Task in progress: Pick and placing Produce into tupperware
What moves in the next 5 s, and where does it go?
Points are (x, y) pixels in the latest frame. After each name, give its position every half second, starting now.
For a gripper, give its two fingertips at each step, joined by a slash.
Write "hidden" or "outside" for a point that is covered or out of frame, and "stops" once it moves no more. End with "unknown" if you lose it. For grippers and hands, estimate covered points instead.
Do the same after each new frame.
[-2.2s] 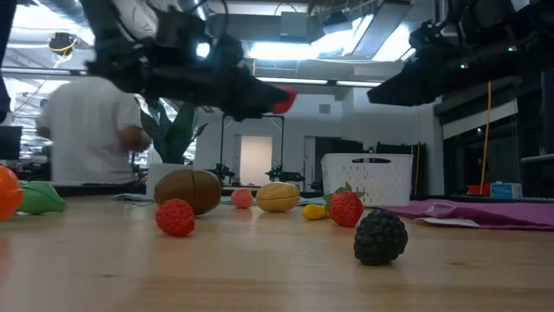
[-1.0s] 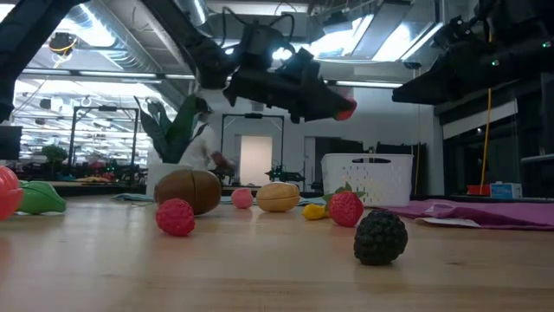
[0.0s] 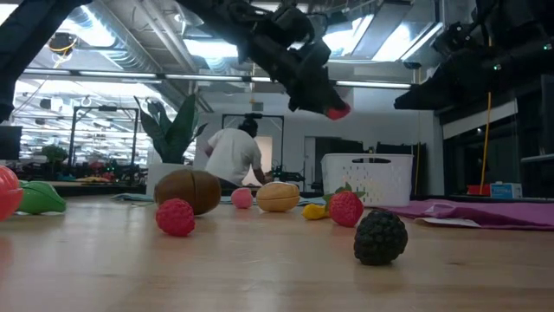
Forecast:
smooth red toy fruit: (337, 108) (344, 136) (348, 146) (350, 152) (351, 153) hidden hidden hidden hidden hidden hidden
robot's left gripper: (337, 115)/(342, 109) (344, 142)/(349, 137) (348, 148)/(353, 144) (348, 156)/(354, 153) (347, 157)/(354, 153) (346, 154)/(353, 150) (333, 108)/(335, 103) (272, 74)/(270, 66) (206, 66)/(195, 55) (186, 73)/(172, 60) (184, 77)/(171, 65)
robot's right gripper: (396, 102)/(394, 106) (396, 101)/(394, 106) (396, 100)/(394, 104) (396, 100)/(394, 104) (396, 101)/(394, 105) (396, 102)/(395, 106) (396, 102)/(395, 106) (395, 104)/(393, 108) (390, 86)/(383, 92) (366, 78)/(357, 85) (365, 95)/(348, 100)

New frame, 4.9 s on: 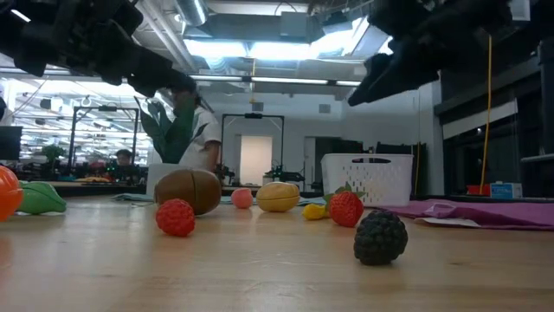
toy strawberry with green leaves: (345, 207) (345, 207) (345, 207) (345, 207) (345, 207) (345, 207) (345, 207) (341, 205) (337, 204) (329, 181) (333, 131)
robot's right gripper: (365, 99)/(350, 103) (369, 102)/(348, 106) (387, 142)/(354, 139) (377, 178)/(341, 168) (379, 213)/(338, 191) (363, 232)/(324, 206) (366, 233)/(325, 213) (363, 232)/(331, 218) (348, 227)/(327, 217) (331, 215)/(316, 209) (325, 113)/(318, 116)

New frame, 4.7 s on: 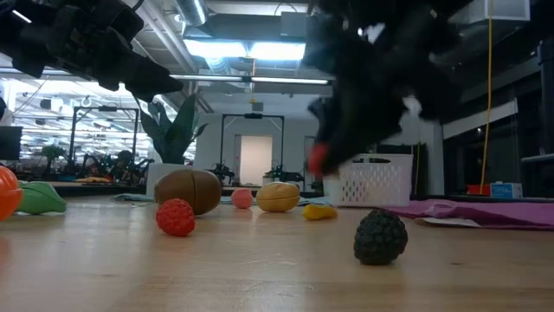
toy strawberry with green leaves: (324, 159) (338, 112) (345, 89) (349, 100) (353, 111) (359, 127) (366, 144) (371, 139) (371, 155) hidden hidden
robot's left gripper: (181, 85)/(168, 74) (182, 83)/(168, 72) (183, 72)/(164, 60) (208, 108)/(204, 103) (209, 111)/(205, 106) (209, 111)/(205, 106) (208, 111)/(204, 107) (208, 111)/(204, 107) (207, 115)/(203, 110) stops
robot's right gripper: (320, 169)/(309, 168) (331, 114)/(326, 117) (336, 85)/(331, 91) (335, 102)/(340, 105) (344, 109)/(351, 111) (347, 135)/(353, 137) (353, 150)/(359, 150) (363, 139)/(368, 140) (361, 158)/(366, 158) (359, 176)/(363, 176) (354, 176)/(363, 174)

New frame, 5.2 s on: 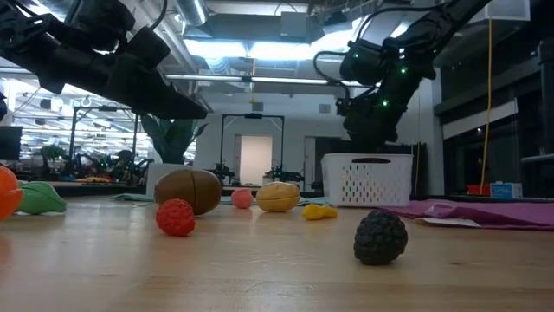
robot's left gripper: (207, 116)/(202, 112) (197, 114)/(192, 109) (172, 123)/(166, 116) (172, 124)/(166, 116) (143, 158)/(138, 150) (148, 176)/(143, 170) (145, 208)/(141, 206) (150, 206)/(146, 206) (146, 216)/(143, 217) (145, 216)/(145, 216) (157, 199)/(157, 199)
robot's right gripper: (348, 172)/(357, 171) (320, 137)/(326, 136) (309, 95)/(307, 98) (307, 109)/(305, 117) (295, 121)/(292, 128) stops

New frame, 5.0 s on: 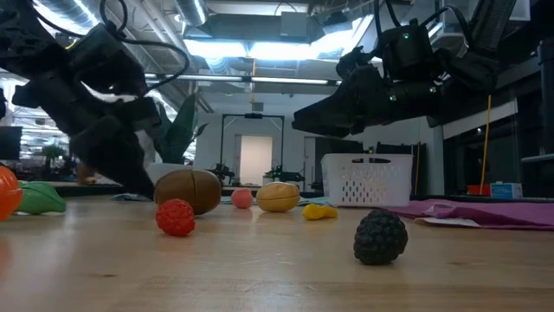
small red toy cherry: hidden (198, 127) (194, 75) (196, 69) (214, 69) (244, 73) (274, 77) hidden hidden hidden hidden
robot's left gripper: (157, 199)/(157, 199) (189, 137)/(189, 137) (191, 89)/(191, 89) (188, 87)/(188, 87) (210, 86)/(210, 86) (254, 83)/(254, 83) (276, 88)/(276, 88) (275, 87)/(275, 87) (275, 90)/(275, 90) (275, 90)/(274, 90) (271, 92)/(269, 88)
robot's right gripper: (294, 118)/(291, 126) (294, 118)/(291, 126) (294, 118)/(291, 126) (292, 113)/(290, 121) (278, 86)/(276, 98) (267, 67)/(263, 81) (267, 66)/(263, 80) (267, 72)/(263, 84) (266, 77)/(265, 83) stops

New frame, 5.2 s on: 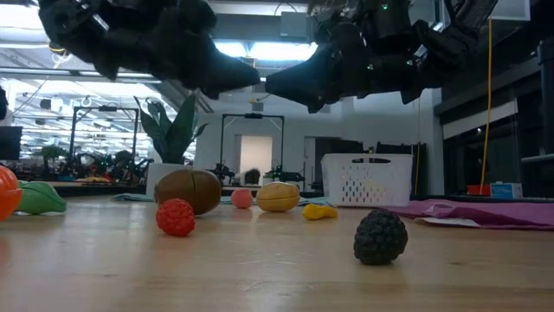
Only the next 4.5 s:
robot's left gripper: (260, 79)/(257, 74) (234, 82)/(231, 77) (227, 100)/(225, 97) (225, 101)/(225, 99) (225, 101)/(225, 101) stops
robot's right gripper: (267, 82)/(266, 87) (277, 88)/(276, 93) (298, 110)/(301, 112) (320, 129)/(326, 128) (348, 123)/(353, 122) (357, 130)/(360, 131) (364, 128)/(366, 130) (365, 152)/(367, 152) (373, 167)/(376, 167) (375, 168)/(378, 169)

